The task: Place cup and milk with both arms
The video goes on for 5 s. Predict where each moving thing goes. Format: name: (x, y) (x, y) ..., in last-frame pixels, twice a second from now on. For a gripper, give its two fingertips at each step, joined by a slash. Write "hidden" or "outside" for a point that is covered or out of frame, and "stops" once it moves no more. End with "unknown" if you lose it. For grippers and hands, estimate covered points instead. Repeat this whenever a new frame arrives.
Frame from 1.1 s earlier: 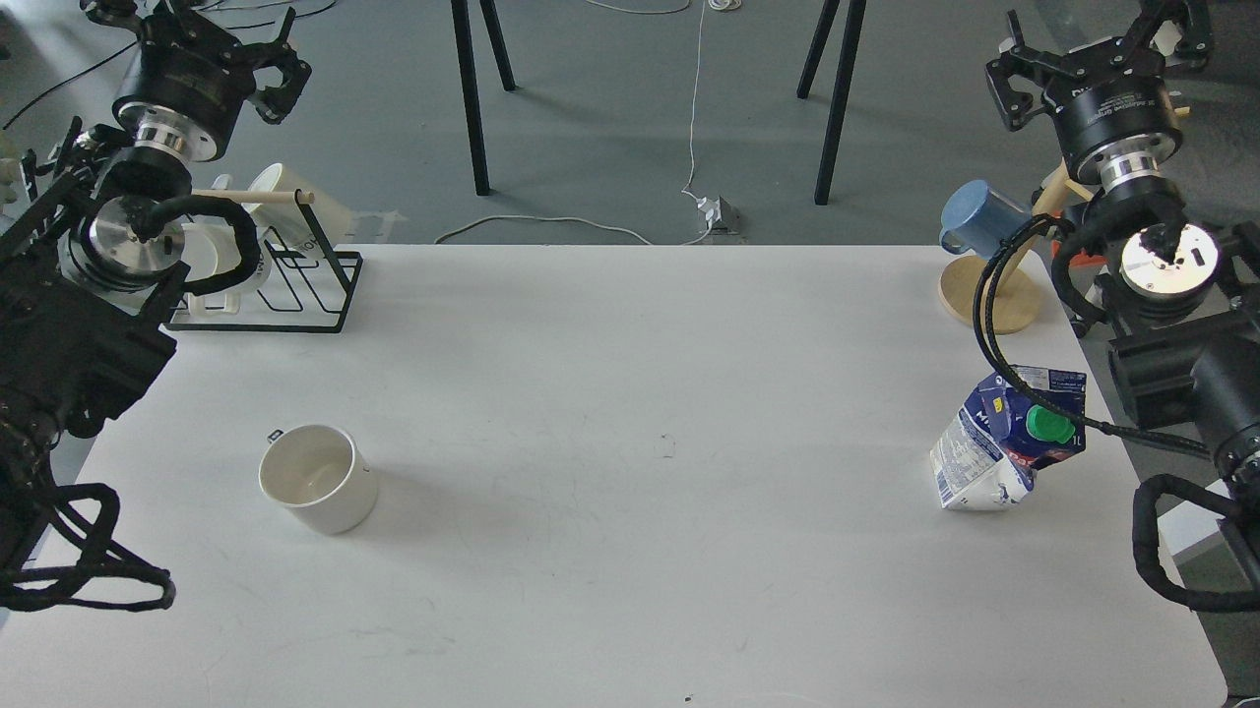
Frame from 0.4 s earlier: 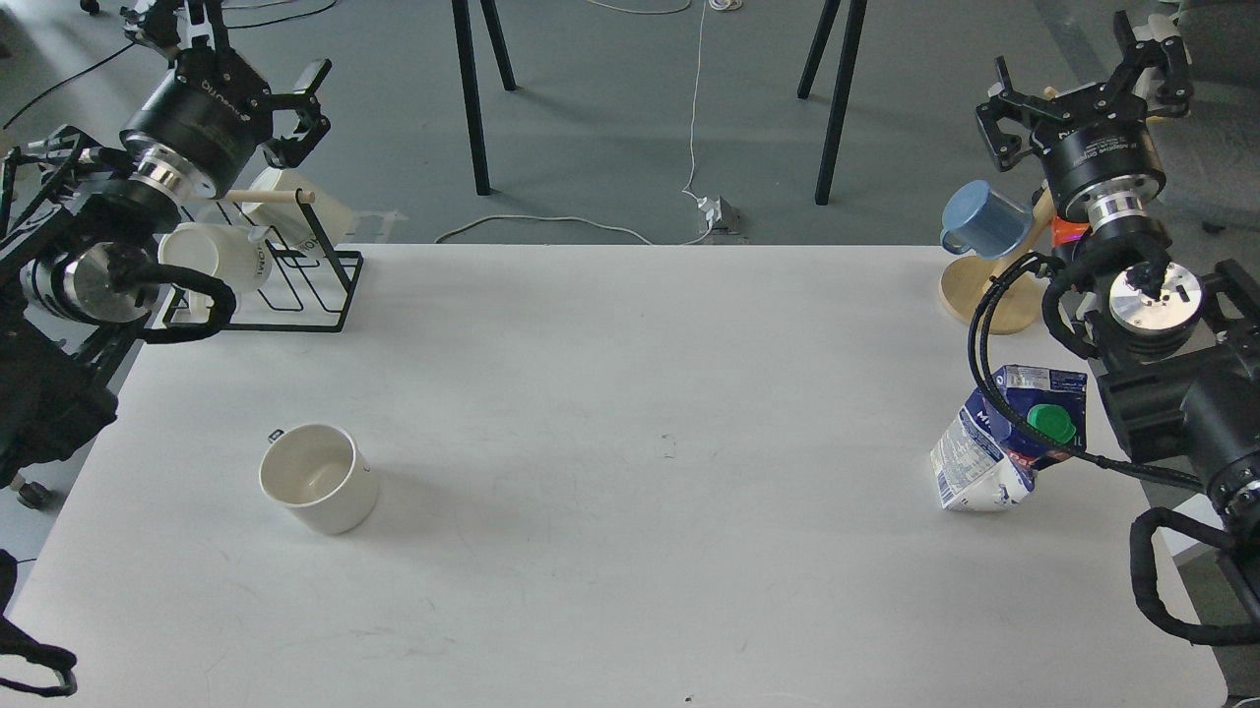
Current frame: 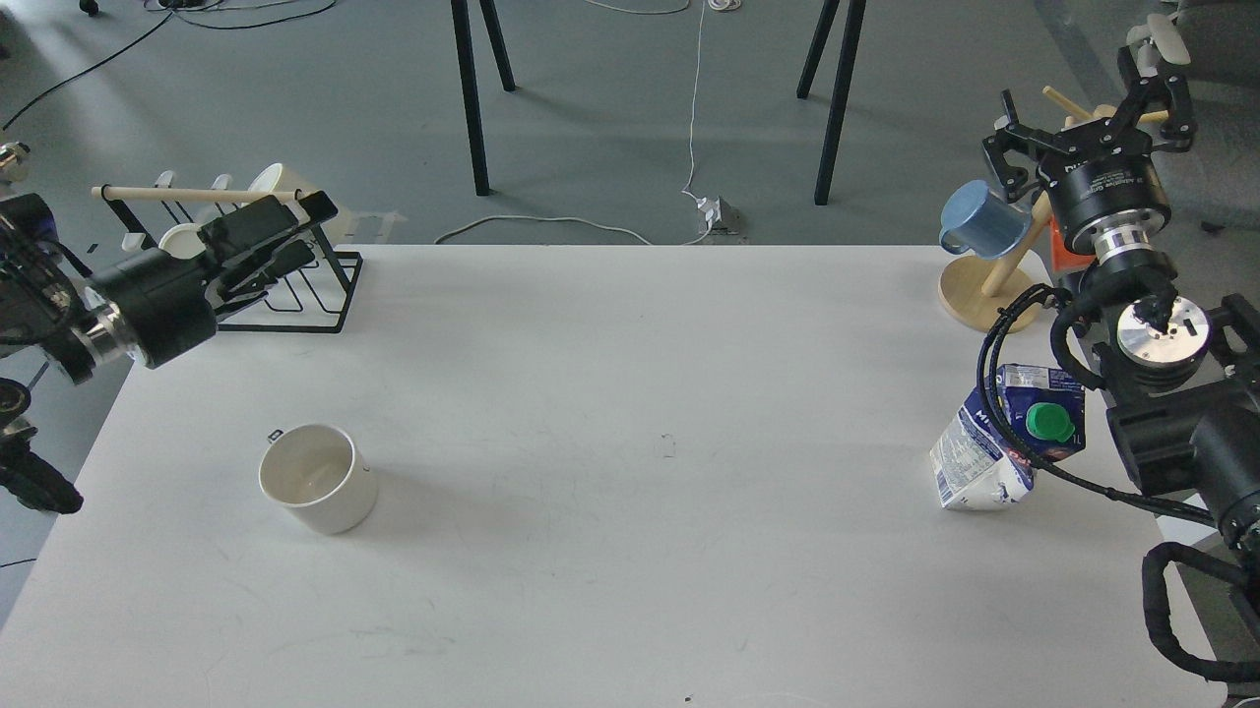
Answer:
white mug with black handle: (319, 478) (319, 478) (323, 478) (477, 471) (679, 466) (686, 482) (679, 494) (671, 507) stops
robot's left gripper: (324, 225)/(304, 266) (303, 464)/(262, 443) (283, 470)/(279, 468) (346, 402)/(343, 400) (654, 437)/(650, 431) (644, 446)/(633, 432) (638, 396)/(601, 358) (498, 36)/(503, 108) (210, 31)/(311, 88) (202, 54)/(301, 110) (200, 53)/(299, 109)
robot's right gripper: (1104, 64)/(999, 100) (1103, 76)/(998, 113) (1133, 87)/(1025, 123) (1136, 101)/(1029, 136) (1186, 97)/(1073, 131) (1199, 115)/(1085, 147) (1240, 125)/(1121, 158) outside/(1154, 274) (1139, 498)/(1044, 515) (1018, 513)/(938, 528) (1043, 491)/(969, 501)

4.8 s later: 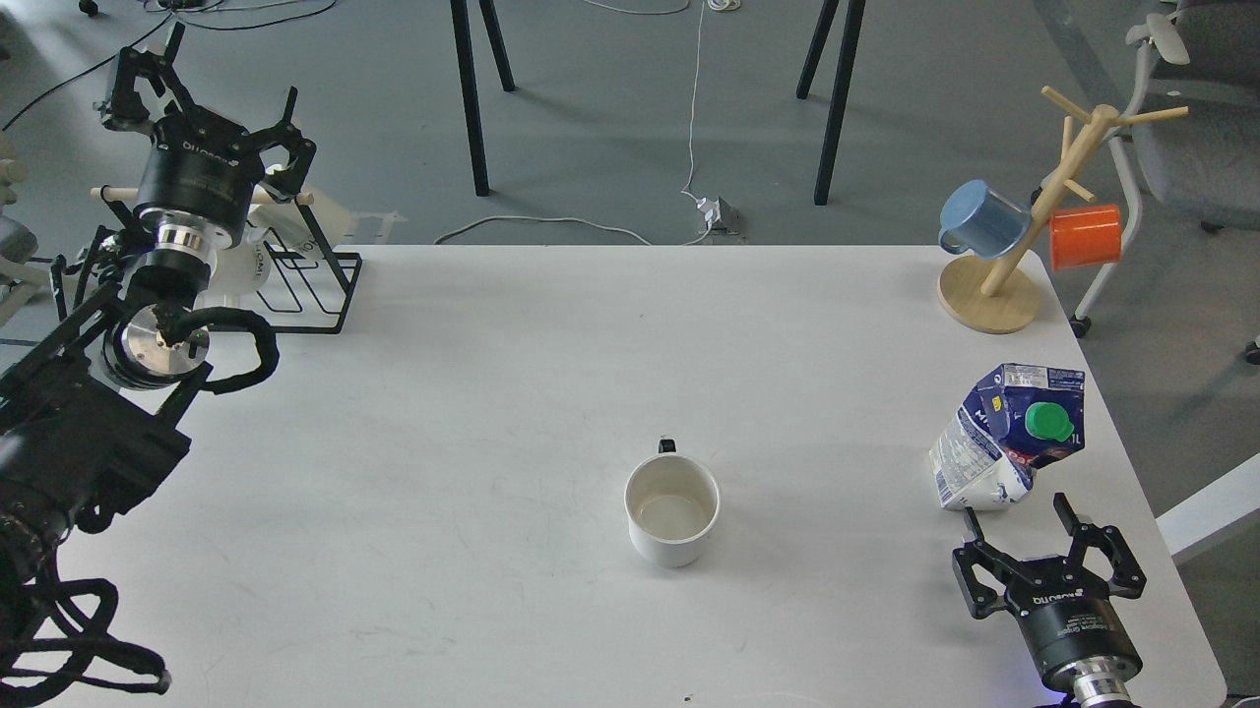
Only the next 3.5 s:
white mug with black handle: (671, 507) (671, 507) (671, 507) (671, 507) (646, 515) stops
blue and white milk carton with green cap: (1004, 437) (1004, 437) (985, 435) (809, 462) (742, 480) stops
robot's left gripper: (201, 54)/(300, 110) (199, 54)/(298, 110) (194, 60)/(293, 116) (197, 61)/(295, 118) (198, 71)/(295, 126) (198, 73)/(295, 128) (198, 79)/(294, 134) (210, 80)/(306, 134)
robot's right gripper: (1045, 501)/(964, 513) (1017, 450)/(974, 455) (999, 448)/(981, 450) (813, 473)/(798, 477) (752, 490)/(726, 499) (790, 494)/(713, 521) (913, 527)/(827, 559) (1152, 215)/(1033, 248)

